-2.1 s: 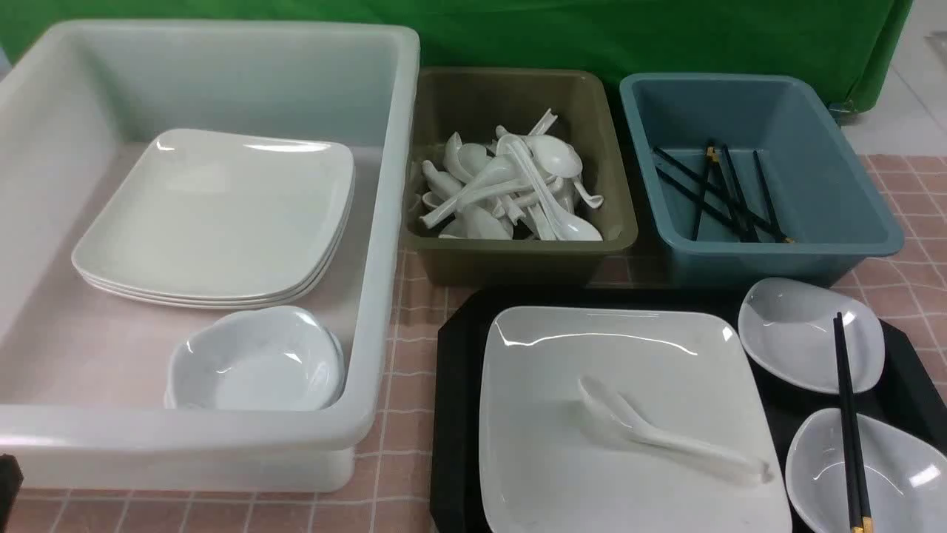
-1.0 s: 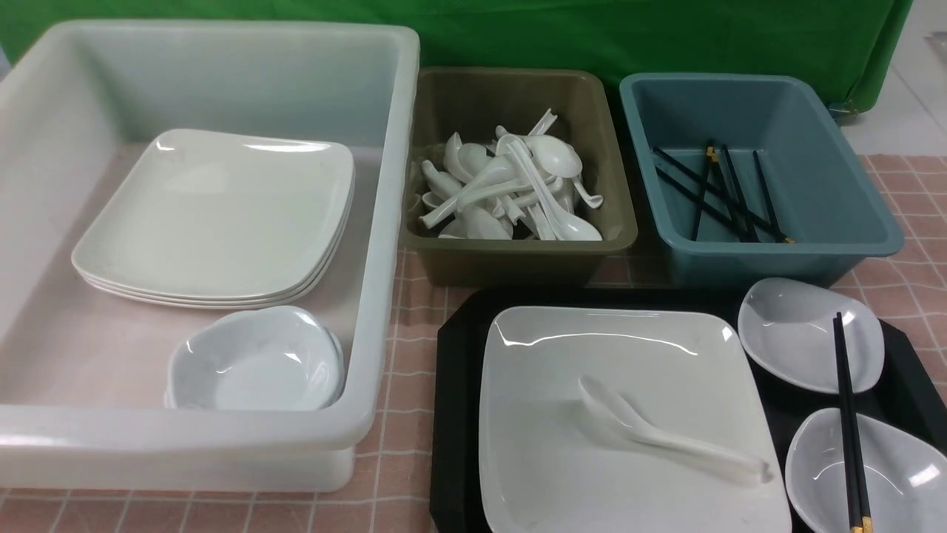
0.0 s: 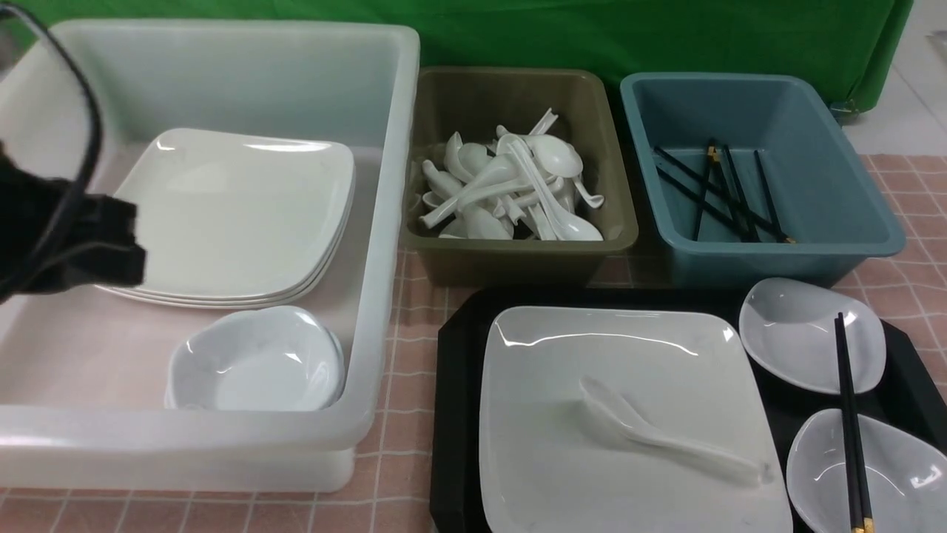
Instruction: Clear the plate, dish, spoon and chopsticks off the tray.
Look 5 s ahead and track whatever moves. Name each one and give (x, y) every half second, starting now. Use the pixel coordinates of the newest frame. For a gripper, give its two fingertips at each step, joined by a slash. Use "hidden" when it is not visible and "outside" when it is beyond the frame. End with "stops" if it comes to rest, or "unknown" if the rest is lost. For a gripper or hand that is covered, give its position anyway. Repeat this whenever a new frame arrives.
black chopsticks: (851, 426) (851, 426) (851, 426) (868, 427) (841, 263) (806, 93) (778, 198) stops
white spoon: (666, 431) (666, 431) (666, 431) (666, 431) (666, 431) (666, 431) (666, 431) (666, 431) (666, 431) (638, 415) (559, 214)
robot's left gripper: (132, 259)/(134, 259) (539, 381)/(539, 381) (687, 403)/(687, 403) (714, 362)/(715, 363) (669, 151)/(670, 152) (632, 167)/(633, 168) (640, 276)/(641, 276) (717, 394)/(727, 414) (695, 412)/(715, 478) (695, 436)/(697, 440) (602, 123)/(605, 125)
robot's right gripper: outside (921, 457)/(933, 457) (830, 468)/(887, 475) (848, 468)/(869, 471) (884, 245)/(906, 247) (780, 111)/(796, 113) (801, 173)/(812, 173) outside outside outside outside

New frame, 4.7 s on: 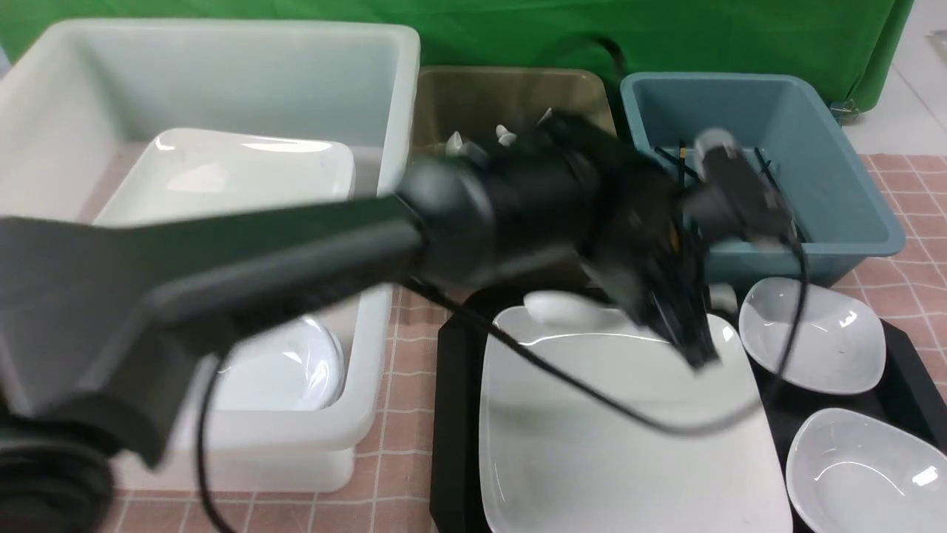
white spoon: (621, 309) (503, 130) (489, 172) stops
small white dish: (873, 478) (873, 478) (873, 478) (873, 478) (873, 478) (873, 478) (902, 467) (866, 357) (502, 303) (258, 277) (253, 310)
robot's left gripper: (678, 313)/(680, 316) (549, 86)/(552, 88) (536, 109)/(559, 122) (529, 144)/(542, 151) (668, 349)/(668, 350) (715, 376)/(715, 376) (715, 376)/(716, 377) (565, 175)/(566, 176) (174, 92)/(176, 92) (66, 299)/(68, 298) (55, 312)/(57, 312)
robot's right gripper: outside (879, 297)/(883, 296) (817, 208)/(821, 206) (900, 283)/(905, 281) outside outside/(882, 532) outside/(869, 525) (867, 316)/(875, 312) (430, 167)/(438, 161) (248, 305)/(255, 299) (251, 354)/(284, 322)

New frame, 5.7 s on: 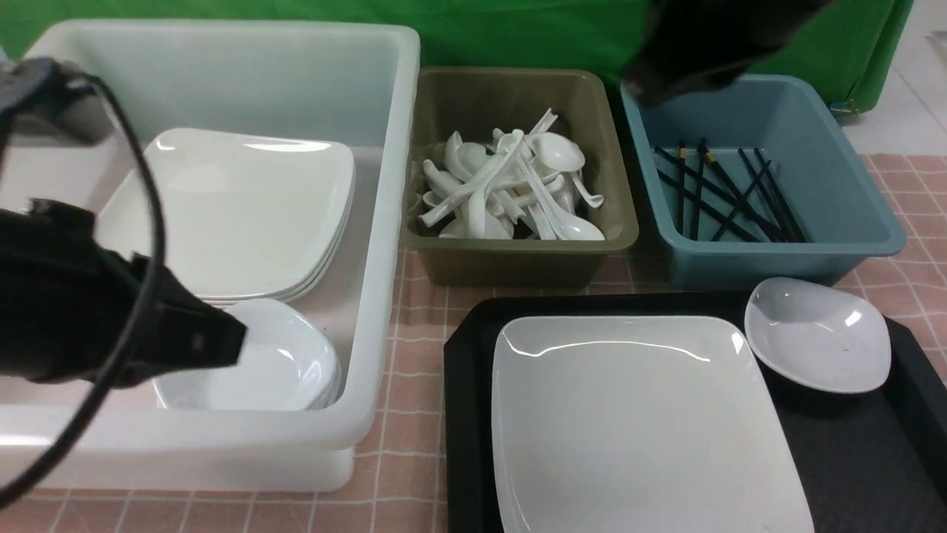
small white dish: (817, 336) (817, 336) (817, 336) (824, 336) (751, 318) (538, 277) (326, 235) (251, 324) (238, 360) (242, 361) (247, 355)
robot's left gripper: (223, 330)/(224, 330) (456, 397)/(457, 398) (472, 405)/(473, 406) (466, 403)/(467, 404) (462, 389)/(464, 389) (310, 236)/(311, 237) outside outside outside outside (129, 272)/(130, 272)
robot's right gripper: (636, 93)/(639, 90) (888, 350)/(919, 334) (804, 394)/(855, 355) (785, 407)/(819, 368) (816, 362)/(821, 355) (720, 236)/(728, 231) (303, 238)/(311, 231) (220, 336)/(227, 330) (204, 354)/(232, 326) (193, 355)/(233, 318) (430, 115)/(434, 111)

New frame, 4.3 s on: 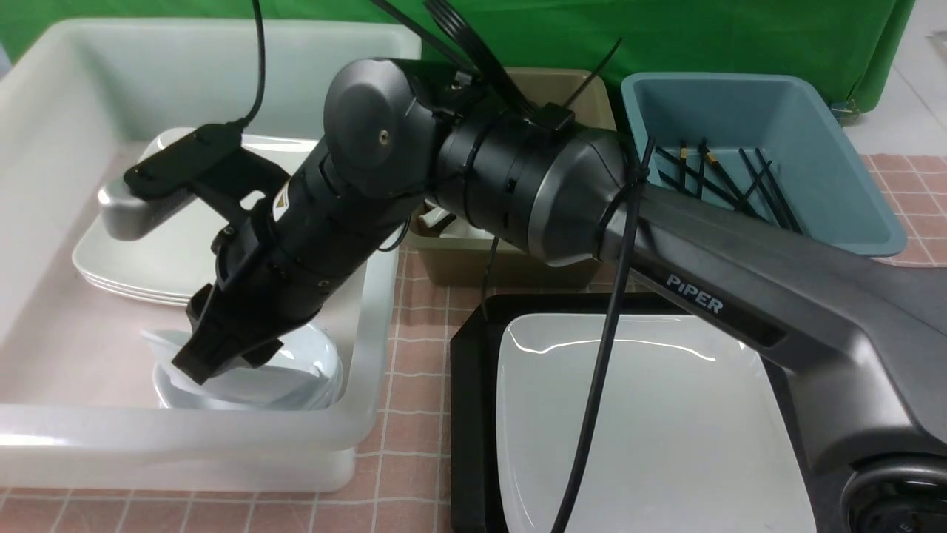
white square plate: (651, 435) (651, 435) (651, 435) (650, 435) (641, 435) (648, 410) (672, 262) (382, 132) (238, 95) (225, 129) (223, 217)
robot's left gripper: outside outside (351, 377)/(352, 377) (393, 394)/(394, 395) (313, 373)/(314, 373) (256, 343)/(257, 344) (227, 315)/(228, 315) (73, 123)/(75, 123) (16, 115)/(18, 115) (13, 103)/(15, 102) (12, 99)/(14, 99)
robot's right gripper: (201, 359)/(230, 330) (250, 260)/(287, 221) (774, 131)/(778, 129) (797, 517)/(860, 529) (765, 519)/(795, 528) (798, 479)/(807, 481) (840, 296)/(848, 298) (583, 77)/(590, 82) (342, 108)/(349, 113) (341, 139)/(352, 147) (332, 128)/(354, 145)

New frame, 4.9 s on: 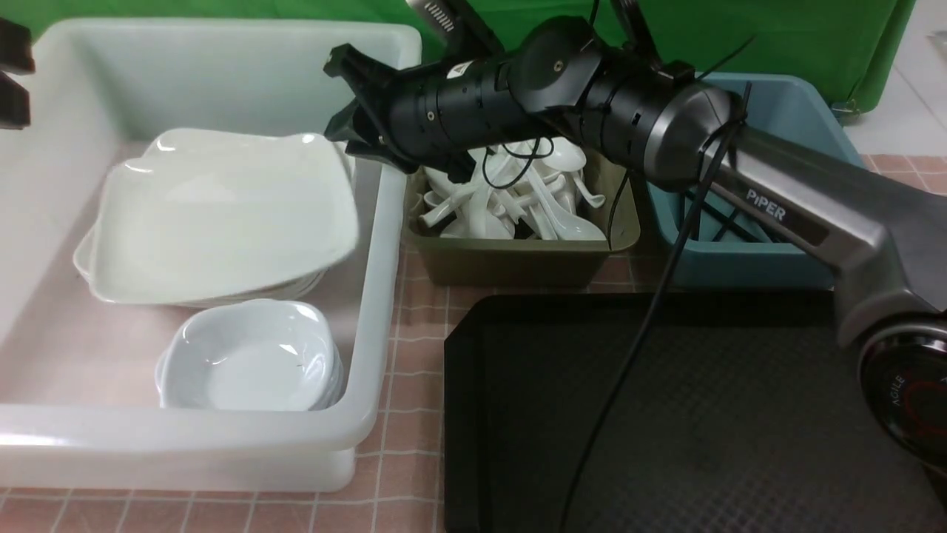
robot's left gripper: (12, 99)/(14, 99) (15, 151)/(17, 150) (94, 279)/(95, 279) (115, 295)/(117, 295) (108, 180)/(110, 180) outside (40, 349)/(41, 350) (43, 389)/(45, 390) (38, 385)/(40, 386) (22, 466)/(25, 466) (19, 466)/(22, 466)
robot's right gripper: (333, 124)/(355, 141) (370, 139)/(394, 149) outside outside outside outside outside outside outside stops

